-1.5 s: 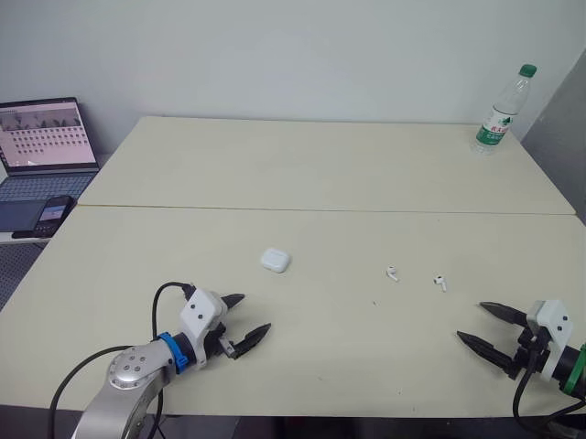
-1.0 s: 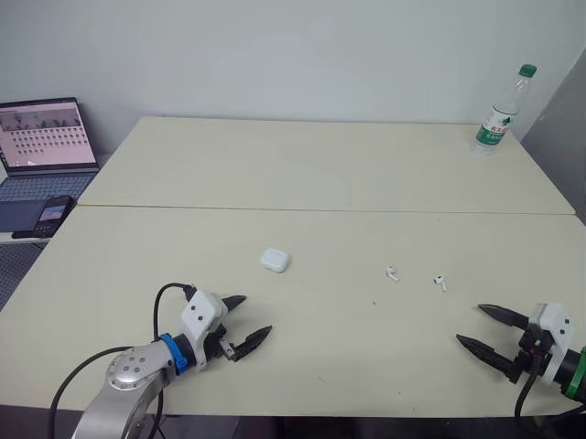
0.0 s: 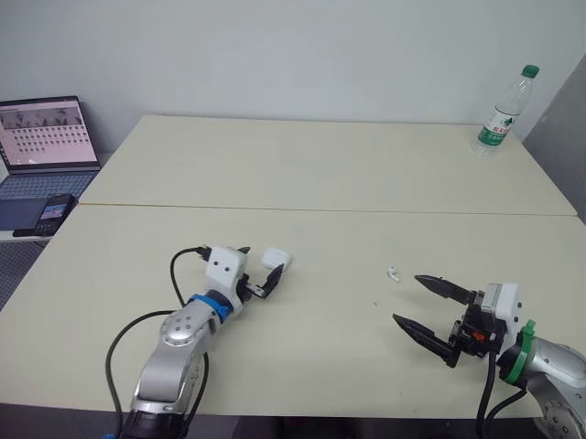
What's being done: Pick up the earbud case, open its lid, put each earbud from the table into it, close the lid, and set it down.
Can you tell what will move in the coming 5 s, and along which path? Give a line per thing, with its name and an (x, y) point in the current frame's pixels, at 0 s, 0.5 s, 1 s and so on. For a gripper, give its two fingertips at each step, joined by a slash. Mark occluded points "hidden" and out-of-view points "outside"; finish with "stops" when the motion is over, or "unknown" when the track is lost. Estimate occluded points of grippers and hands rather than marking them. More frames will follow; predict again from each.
white earbud case: (276, 261) (272, 243) (269, 226) (330, 222) (353, 222) (353, 224) (354, 236) (357, 264) (351, 271) (348, 273) (347, 274)
left gripper: (251, 247)/(283, 263) (255, 233)/(284, 247) (259, 219)/(285, 230) (320, 209)/(343, 234) (347, 208)/(363, 240) (342, 212)/(363, 248) (339, 225)/(358, 261) (338, 251)/(344, 281) (339, 260)/(344, 289) (339, 265)/(345, 287) (337, 268)/(342, 281)
right gripper: (393, 314)/(414, 276) (393, 298)/(418, 266) (394, 283)/(421, 255) (372, 247)/(398, 235) (348, 218)/(357, 219) (351, 223)/(359, 224) (354, 238)/(363, 236) (358, 268)/(368, 257) (353, 276)/(363, 262) (350, 281)/(360, 264) (359, 279)/(371, 259)

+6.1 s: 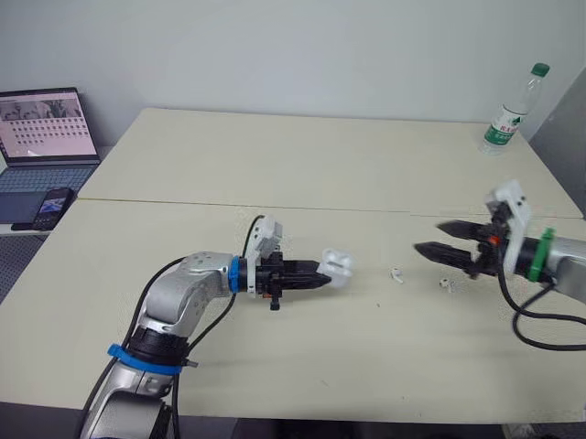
white earbud case: (335, 268) (309, 244) (305, 246) (312, 241) (320, 236) (326, 232) (325, 233) (324, 235) (323, 237) (325, 238) (330, 230)
white earbud: (396, 275) (393, 273) (395, 274) (415, 291) (435, 308) (453, 322) (463, 326) (470, 328) (470, 328) (466, 328) (431, 293)
left gripper: (327, 266)/(331, 279) (303, 246)/(311, 256) (299, 248)/(307, 259) (306, 243)/(315, 253) (314, 237)/(322, 246) (319, 234)/(328, 242) (318, 235)/(327, 244) (317, 237)/(327, 246) (317, 239)/(326, 247) (319, 240)/(328, 249) (324, 233)/(334, 241)
right gripper: (413, 246)/(435, 226) (395, 279)/(417, 257) (376, 283)/(397, 268) (401, 299)/(413, 285) (425, 315)/(429, 302) (447, 329)/(444, 315) (460, 337)/(456, 315) (467, 341)/(463, 315) (466, 340)/(464, 315) (456, 340)/(461, 318) (421, 301)/(426, 288)

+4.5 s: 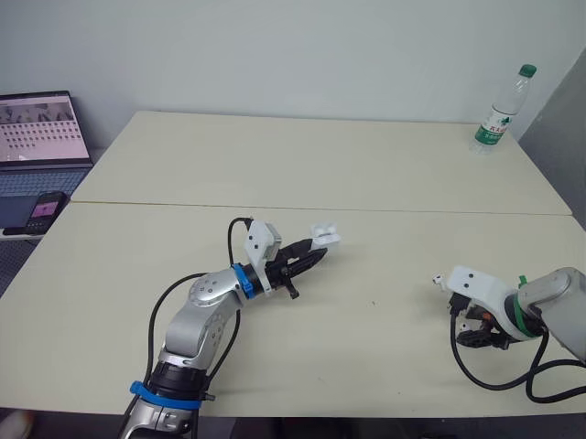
white earbud case: (325, 238) (330, 230) (335, 223) (341, 217) (346, 210) (347, 207) (346, 205) (346, 203) stops
white earbud: (466, 328) (431, 293) (399, 261) (372, 231) (346, 202) (341, 197) (341, 199) stops
left gripper: (319, 240)/(328, 249) (324, 233)/(334, 241) (329, 226)/(339, 234) (334, 220)/(344, 228) (339, 213)/(350, 222) (339, 211)/(350, 219) (338, 209)/(350, 217) (338, 207)/(350, 215) stops
right gripper: (456, 340)/(461, 318) (421, 301)/(426, 288) (390, 265)/(395, 257) (365, 232)/(372, 226) (340, 200)/(348, 196) (332, 194)/(347, 189) (329, 196)/(352, 189) (331, 195)/(361, 186) (339, 202)/(370, 185) (335, 208)/(366, 187) (339, 203)/(372, 183)

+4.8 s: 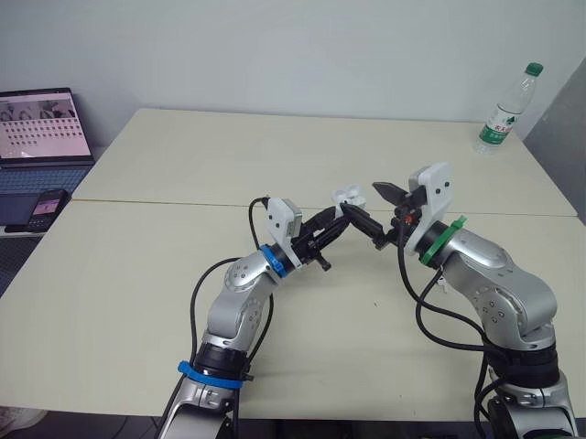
white earbud case: (349, 201) (349, 201) (349, 201) (346, 204) (331, 206) (320, 207) (316, 211) (313, 214) stops
white earbud: (342, 202) (342, 202) (342, 202) (339, 205) (325, 207) (313, 209) (310, 213) (307, 217) stops
white earbud: (442, 284) (442, 284) (442, 284) (442, 284) (442, 284) (445, 288) (459, 306) (473, 325) (482, 336) stops
left gripper: (341, 206)/(353, 213) (341, 206)/(353, 213) (341, 206)/(353, 214) (338, 208)/(350, 215) (323, 209)/(336, 217) (312, 210)/(323, 218) (308, 214)/(320, 222) (304, 217)/(316, 226) stops
right gripper: (340, 203)/(372, 184) (338, 202)/(372, 183) (345, 203)/(376, 182) (367, 213)/(399, 194) (429, 268)/(458, 255) (429, 289)/(454, 277) (448, 310)/(460, 297) (466, 331)/(466, 318) (482, 356)/(467, 326) (487, 359)/(474, 318) (481, 352)/(478, 320)

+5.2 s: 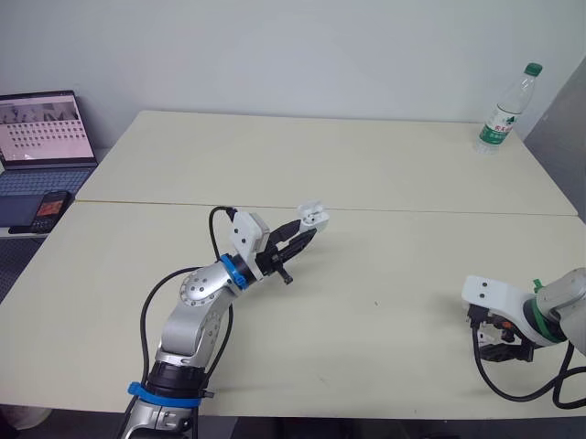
white earbud case: (313, 217) (315, 219) (316, 222) (319, 225) (323, 228) (324, 229) (330, 239) (341, 257) (347, 267) (347, 267) (349, 271)
white earbud: (308, 219) (309, 222) (311, 223) (313, 226) (317, 229) (318, 230) (324, 239) (333, 255) (338, 264) (338, 264) hidden
white earbud: (483, 338) hidden (368, 209) (357, 212) (339, 217) (333, 221) (338, 234) (350, 254) (357, 265) (357, 265) hidden
left gripper: (306, 219)/(317, 229) (307, 222)/(318, 231) (309, 224)/(320, 232) (312, 227)/(323, 235) (315, 230)/(326, 238) (316, 230)/(327, 239) (322, 240)/(332, 250) (330, 256)/(340, 269) (335, 266)/(344, 280) (335, 266)/(344, 280) (339, 269)/(348, 281)
right gripper: (478, 352)/(476, 323) (450, 320)/(452, 311) (388, 249)/(394, 240) (349, 214)/(357, 206) (333, 219)/(341, 212) (329, 224)/(342, 214) (338, 233)/(349, 221) (353, 246)/(356, 232) (362, 253)/(360, 240) (360, 253)/(360, 246) (370, 255)/(371, 252)

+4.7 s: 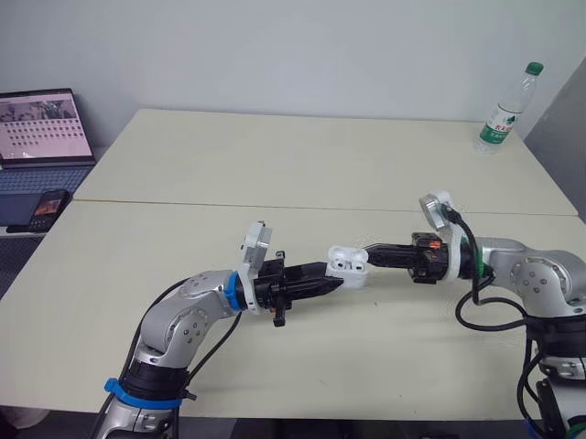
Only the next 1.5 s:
white earbud case: (347, 267) (351, 274) (354, 279) (352, 280)
left gripper: (335, 266)/(344, 280) (342, 271)/(350, 282) (346, 276)/(355, 286) (321, 264)/(338, 282)
right gripper: (359, 253)/(360, 250) (377, 257)/(379, 254) (402, 266)/(404, 262) (420, 279)/(423, 275)

